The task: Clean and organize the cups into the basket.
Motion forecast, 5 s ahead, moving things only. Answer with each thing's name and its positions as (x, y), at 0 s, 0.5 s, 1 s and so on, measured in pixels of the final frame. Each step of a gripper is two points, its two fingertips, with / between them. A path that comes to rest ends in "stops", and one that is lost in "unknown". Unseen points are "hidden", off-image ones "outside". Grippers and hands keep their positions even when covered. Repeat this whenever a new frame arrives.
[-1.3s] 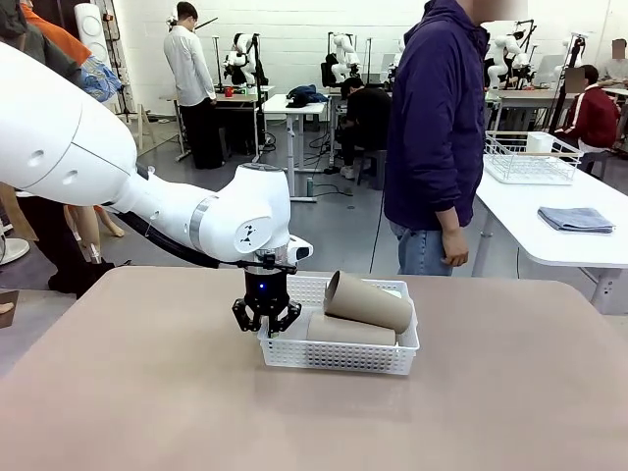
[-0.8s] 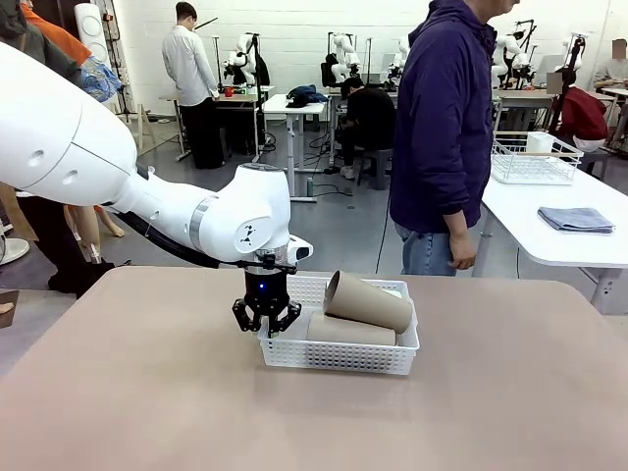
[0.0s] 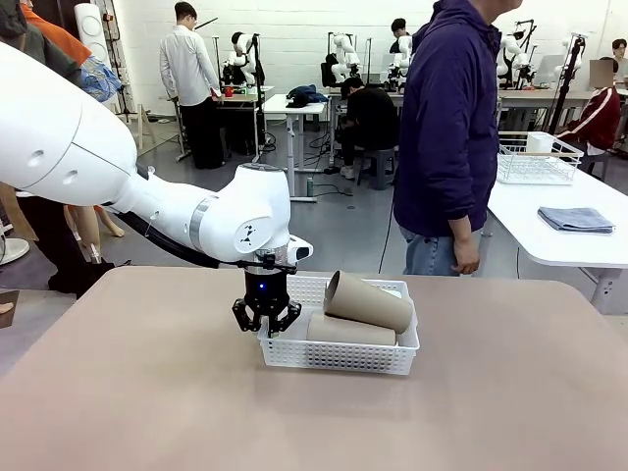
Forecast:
white plastic basket: (339, 327) (304, 325) (235, 320) (178, 314) (164, 311) (152, 312) (137, 314) (125, 315) (130, 318) stops
beige cup: (366, 302) (337, 301) (271, 302) (215, 296) (203, 292) (190, 291) (175, 291) (158, 288) stops
beige cup: (350, 337) (316, 336) (245, 335) (195, 331) (186, 328) (173, 328) (157, 329) (142, 327) stops
robot's left gripper: (271, 345)/(268, 345) (242, 339)/(239, 339) (152, 317)/(149, 316) (104, 321)/(101, 320) (89, 319)/(85, 318) (91, 320)/(88, 320) (65, 323)/(62, 323) (74, 329)/(40, 322) (83, 320)/(37, 311) (92, 296)/(44, 289) (122, 223)/(67, 215)

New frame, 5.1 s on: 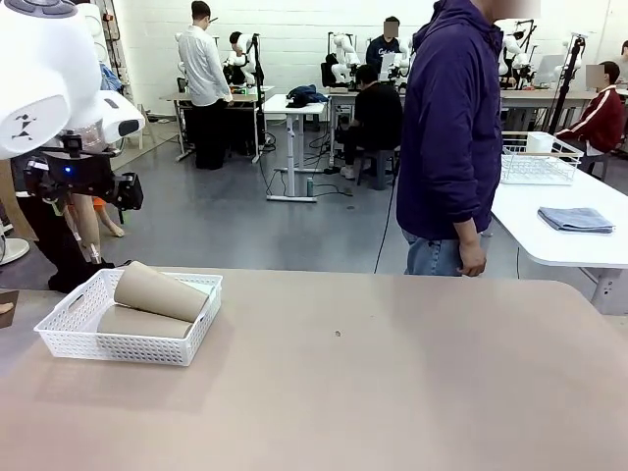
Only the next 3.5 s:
robot's left gripper: (121, 219)/(64, 212) (104, 278)/(40, 277) (105, 277)/(41, 276) (105, 264)/(47, 272) outside outside outside outside

